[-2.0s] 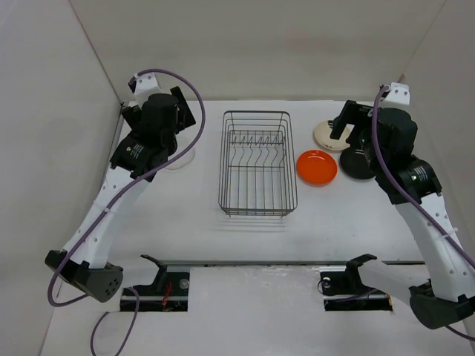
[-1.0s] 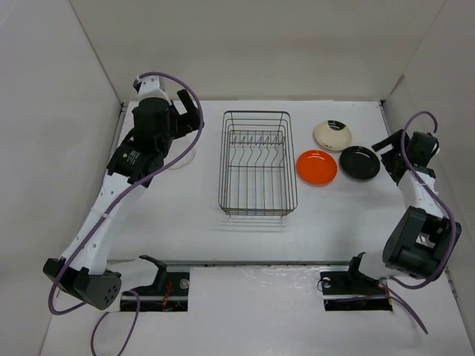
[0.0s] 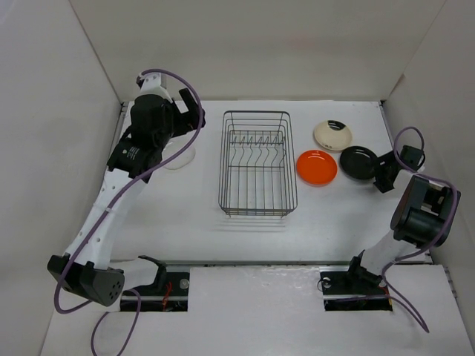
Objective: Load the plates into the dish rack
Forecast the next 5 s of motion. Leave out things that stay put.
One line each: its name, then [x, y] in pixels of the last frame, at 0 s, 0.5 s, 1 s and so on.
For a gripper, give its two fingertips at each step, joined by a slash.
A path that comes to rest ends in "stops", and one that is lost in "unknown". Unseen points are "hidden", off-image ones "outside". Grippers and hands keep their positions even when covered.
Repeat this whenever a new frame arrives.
black plate: [360, 162] [360, 162] [360, 160] [371, 150] [381, 140] [314, 123] [265, 125] [262, 125] stops
robot's left gripper: [174, 118]/[203, 110] [172, 116]/[200, 108] [168, 116]/[197, 108] [166, 117]/[195, 108] [180, 120]/[207, 113] [228, 116]/[248, 116] [242, 123]/[252, 122] [246, 120]/[247, 120] stops
robot's right gripper: [367, 166]/[374, 181] [369, 166]/[374, 175] [371, 170]/[375, 176] [375, 167]/[375, 167] [393, 155]/[393, 155] [329, 129]/[329, 129] [284, 124]/[284, 124] [282, 122]/[282, 122] [282, 121]/[282, 121] [278, 121]/[282, 121] [275, 121]/[283, 121]

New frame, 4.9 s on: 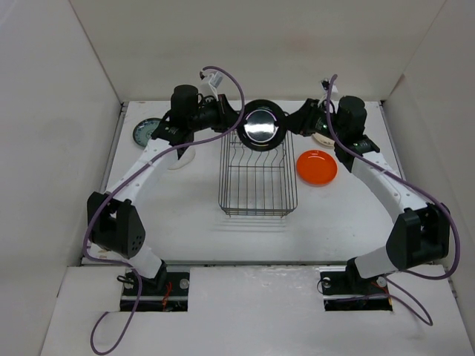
black plate: [261, 125] [251, 121] [246, 121] [249, 118] [238, 97] [218, 104] [217, 116] [228, 122] [227, 119] [221, 112] [226, 109]
robot's left gripper: [246, 121]/[247, 121] [237, 119]/[237, 119] [221, 115]/[221, 115] [234, 116]/[234, 115] [234, 97]/[234, 97] [199, 106]/[200, 106] [201, 116]/[203, 115] [212, 118]/[214, 117] [210, 112]/[211, 112] [198, 101]/[199, 102] [207, 105]/[208, 105]
robot's right gripper: [277, 121]/[281, 121] [284, 118]/[302, 122] [307, 111]/[329, 117] [309, 114]/[330, 120] [308, 115]/[329, 121] [311, 114]/[333, 120] [314, 114]/[336, 119] [314, 117]/[336, 121] [312, 117]/[335, 118] [307, 121]/[328, 116] [313, 108]/[334, 95]

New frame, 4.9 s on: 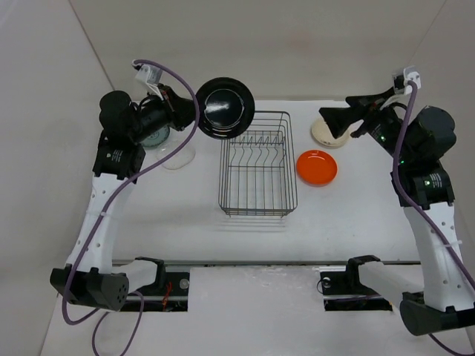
black plate: [225, 108] [235, 112] [237, 112] [240, 111] [254, 107] [262, 119] [256, 126] [249, 131] [242, 141] [238, 146] [238, 146]
robot's left gripper: [204, 103]/[205, 104] [218, 105]/[218, 106] [217, 104]/[218, 105] [224, 106]/[224, 106] [199, 102]/[217, 100] [141, 137]/[160, 117] [138, 140]/[156, 119] [137, 140]/[156, 120] [139, 141]/[158, 121] [142, 145]/[160, 125] [157, 176]/[172, 157]
robot's right gripper: [320, 107]/[344, 97] [269, 125]/[279, 113] [270, 122]/[282, 107] [255, 120]/[264, 107] [266, 103]/[267, 102] [272, 130]/[274, 130] [263, 127]/[265, 127] [257, 136]/[259, 136] [249, 141]/[256, 142] [239, 139]/[259, 142] [257, 111]/[283, 112]

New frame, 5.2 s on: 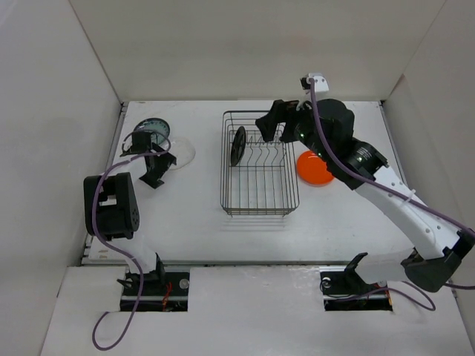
clear glass plate: [176, 154] [176, 154] [178, 151] [202, 123] [220, 120] [238, 120] [265, 111] [263, 125] [260, 128] [257, 130] [252, 137]
robot's left gripper: [163, 181]/[174, 164] [163, 169]/[165, 164] [167, 165]/[167, 164] [176, 125]/[177, 125] [203, 128]/[204, 128] [199, 133]/[216, 130] [155, 150]/[175, 133] [145, 158]/[164, 139] stops
robot's right gripper: [257, 119]/[282, 116] [267, 121]/[291, 116] [271, 120]/[295, 115] [261, 123]/[279, 114] [236, 133]/[250, 125] [242, 120]/[243, 120] [282, 120]/[283, 121] [275, 129]/[276, 129] [272, 131]/[273, 131] [268, 134]/[269, 134] [260, 136]/[267, 137]

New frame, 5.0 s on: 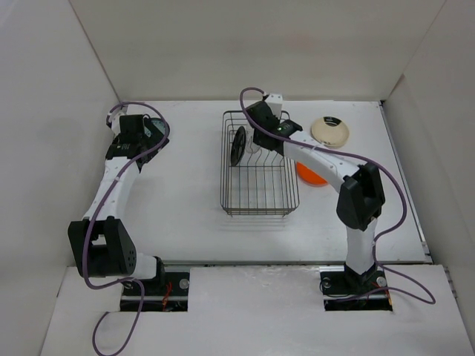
clear glass plate: [252, 136] [246, 145] stops
blue patterned plate: [151, 133] [151, 133] [151, 133] [151, 133] [152, 133] [156, 131] [187, 104] [213, 112] [226, 115] [263, 107] [278, 126]
robot's left gripper: [143, 160]/[163, 142] [143, 162]/[162, 143] [135, 172]/[146, 150] [141, 161]/[148, 142] [146, 149]/[149, 140] [148, 146]/[148, 145] [171, 122]/[171, 122] [193, 121]/[193, 121] [207, 122]/[207, 122] [185, 134]/[203, 122] [166, 140]/[187, 125]
robot's right gripper: [263, 136]/[265, 137] [253, 137]/[272, 139] [268, 116]/[293, 120] [268, 121]/[292, 122] [268, 119]/[292, 120] [275, 116]/[299, 116] [252, 124]/[269, 118] [236, 123]/[249, 115] [237, 117]/[237, 117] [266, 111]/[267, 111] [288, 129]/[290, 129]

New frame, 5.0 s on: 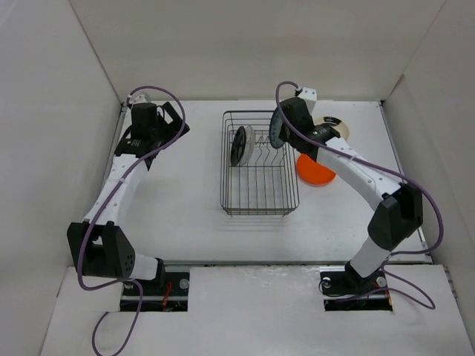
blue patterned plate: [278, 127] [265, 135] [261, 139] [256, 145] stops
orange plate: [316, 168] [316, 168] [316, 168] [316, 168] [316, 168] [315, 166] [308, 163] [316, 160] [314, 128] [287, 128] [276, 133]
robot's right gripper: [287, 130]/[289, 130] [274, 137]/[276, 137] [269, 141]/[270, 141] [261, 138]/[278, 141] [335, 142]/[350, 154] [320, 167]/[331, 179] [325, 172]/[325, 172] [329, 169]/[329, 169] [336, 134]/[336, 134] [310, 126]/[310, 126] [298, 129]/[298, 129]

